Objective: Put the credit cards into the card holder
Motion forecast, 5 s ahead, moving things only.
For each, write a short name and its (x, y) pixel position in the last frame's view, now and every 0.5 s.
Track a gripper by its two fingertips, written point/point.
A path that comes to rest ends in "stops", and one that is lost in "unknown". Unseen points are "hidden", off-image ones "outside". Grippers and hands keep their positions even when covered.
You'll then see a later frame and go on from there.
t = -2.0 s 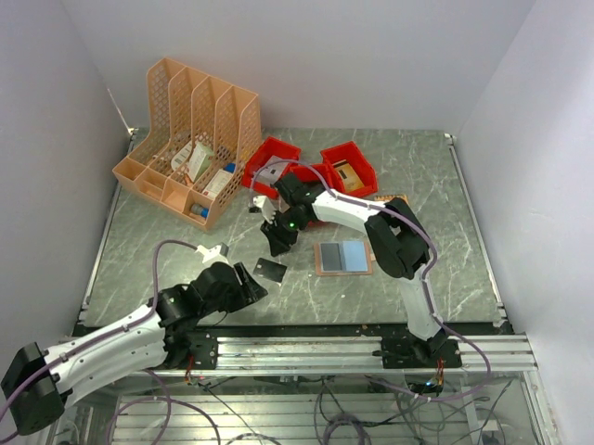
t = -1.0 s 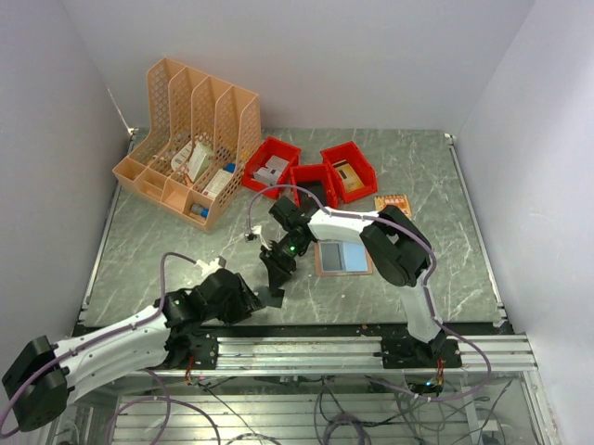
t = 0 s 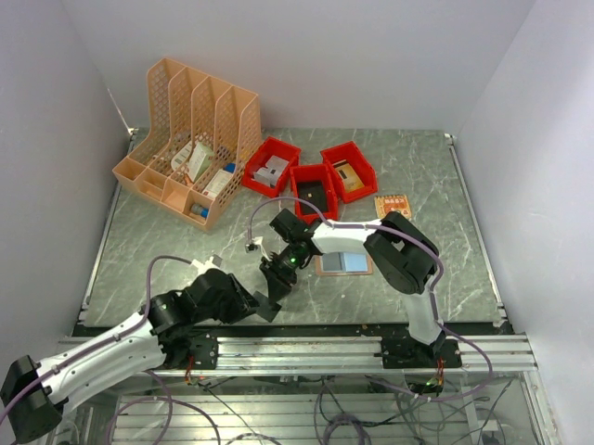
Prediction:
robot's left gripper: (254, 309)/(261, 303) (252, 317)/(261, 308) (257, 326)/(268, 315) (262, 322)/(272, 311) (261, 325)/(271, 313) (262, 325)/(271, 314) (262, 323)/(270, 314) (262, 323)/(270, 314) (262, 323)/(270, 314) (260, 323)/(267, 313) (258, 321)/(262, 316)

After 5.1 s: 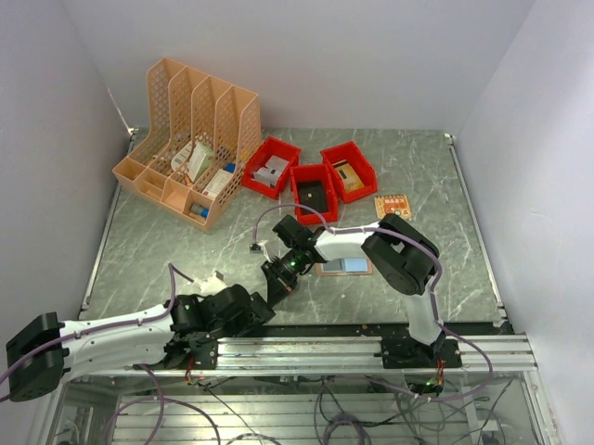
black credit card: (261, 307) (259, 304) (265, 298) (290, 274) (321, 259) (341, 248) (340, 247) (349, 247) stops
robot's left gripper: (258, 320)/(261, 316) (263, 308)/(263, 308) (263, 305)/(263, 305) (289, 282)/(289, 282) (319, 258)/(319, 258) (337, 261)/(337, 261) (334, 258)/(334, 258) (313, 249)/(319, 251) (320, 254)/(325, 254) (318, 260)/(322, 260) (317, 260)/(321, 260)
robot's right gripper: (268, 307)/(269, 306) (269, 307)/(269, 306) (277, 281)/(279, 278) (329, 215)/(329, 205) (345, 237)/(345, 221) (345, 235)/(344, 224) (345, 234)/(345, 233) (350, 234)/(351, 233) (354, 235)/(355, 235) stops

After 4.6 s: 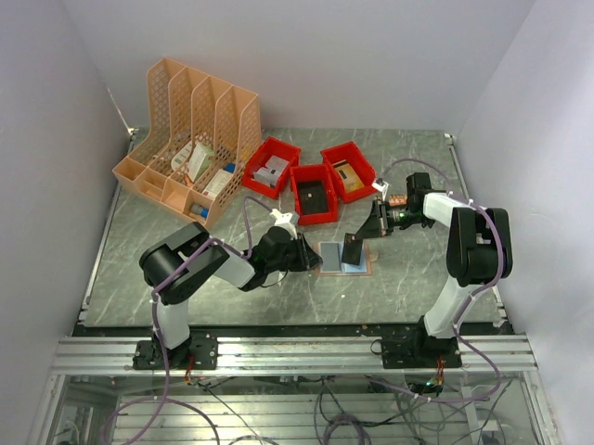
black credit card: (352, 249) (350, 252) (349, 257) (348, 257) (346, 258) (345, 259) (344, 259) (343, 259) hidden hidden hidden
robot's left gripper: (318, 260)/(321, 260) (317, 260)/(320, 260) (317, 260)/(320, 260) (317, 259)/(321, 259) (317, 259)/(321, 259) (318, 258)/(322, 258) (318, 258)/(323, 258) (334, 252)/(341, 252) (352, 258)/(358, 259) (353, 257)/(360, 258) (346, 255)/(353, 256)
robot's right gripper: (355, 237)/(356, 236) (354, 239)/(354, 239) (353, 244)/(353, 244) (351, 246)/(351, 246) (347, 246)/(348, 246) (347, 247)/(347, 247) (344, 246)/(345, 246) stops

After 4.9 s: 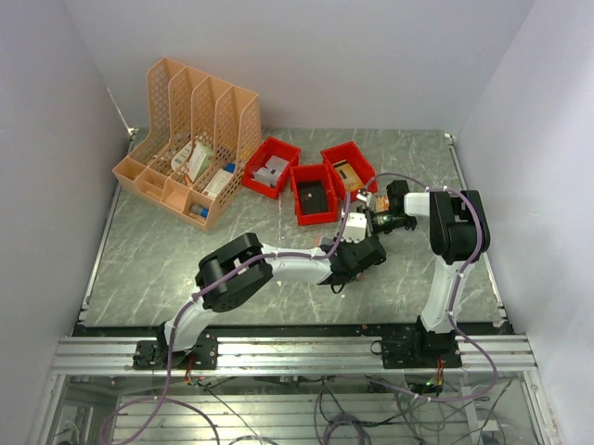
black credit card: hidden hidden hidden (330, 247) (333, 248) (344, 253) (348, 255) stops
brown card holder with blue sleeves: (340, 258) (337, 255) (338, 254) (338, 253) (342, 255) (353, 256) (357, 256) stops
robot's left gripper: (346, 255)/(353, 256) (337, 253)/(345, 254) (328, 245)/(337, 247) (307, 235)/(315, 235) (312, 246)/(316, 247) (325, 259)/(328, 259) (329, 263)/(332, 264) (333, 267)/(336, 267) (333, 267)/(336, 267) (334, 267)/(338, 267) (337, 269)/(340, 269)
robot's right gripper: (342, 245)/(344, 246) (341, 242)/(345, 245) (346, 237)/(351, 236) (347, 239)/(347, 238) (345, 245)/(345, 244) (355, 246)/(356, 246) (358, 247)/(359, 247) (350, 252)/(351, 252) (353, 248)/(357, 245) (352, 251)/(358, 249) (350, 250)/(352, 249)

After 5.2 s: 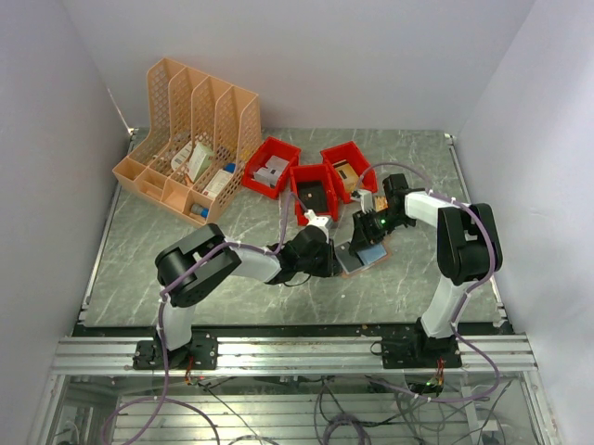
silver card with black stripe: (266, 175) hidden hidden hidden (266, 175) (266, 175) (266, 176) (266, 177) (265, 188) (277, 211) (304, 244)
robot's left gripper: (337, 269)/(340, 269) (303, 244)/(316, 246) (263, 177)/(283, 179) (252, 181)/(272, 173) (252, 179)/(266, 166) (256, 180)/(263, 173) (259, 178)/(259, 178) (254, 167)/(254, 167) (250, 182)/(250, 182) (275, 213)/(275, 213) (304, 245)/(304, 245)
robot's right gripper: (349, 251)/(353, 249) (352, 237)/(356, 232) (350, 210)/(352, 202) (349, 218)/(351, 211) (349, 220)/(351, 213) (349, 220)/(351, 213) (350, 221)/(352, 214) (350, 221)/(351, 214) (350, 221)/(351, 213) (350, 226)/(350, 218) (353, 242)/(351, 229)

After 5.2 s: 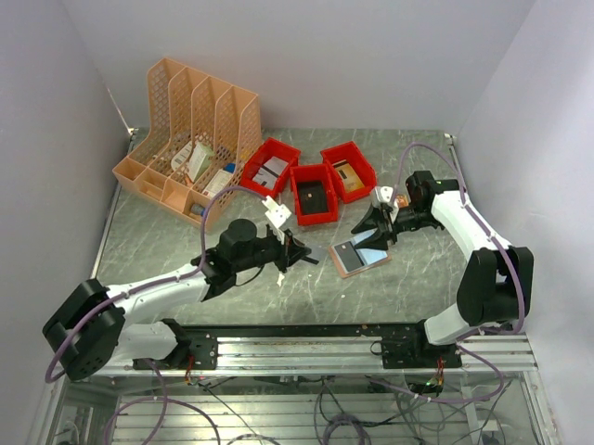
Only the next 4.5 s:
silver card with black stripe: (313, 254) (323, 254) (335, 252) (333, 247) (330, 238) (328, 231) (326, 233) (325, 237) stops
robot's left gripper: (309, 250)/(309, 250) (323, 252)/(323, 252) (335, 251)/(335, 251) (332, 247)/(333, 250) (296, 233)/(307, 241) (307, 235)/(316, 238) (313, 231)/(318, 234) (318, 230)/(319, 231) (318, 237)/(318, 237) (318, 239)/(318, 239)
robot's right gripper: (354, 246)/(352, 233) (350, 249)/(346, 235) (337, 253)/(334, 245) (334, 253)/(333, 252) (333, 237)/(333, 236) (330, 230)/(330, 230) (325, 235)/(325, 234) (324, 240)/(324, 240) stops

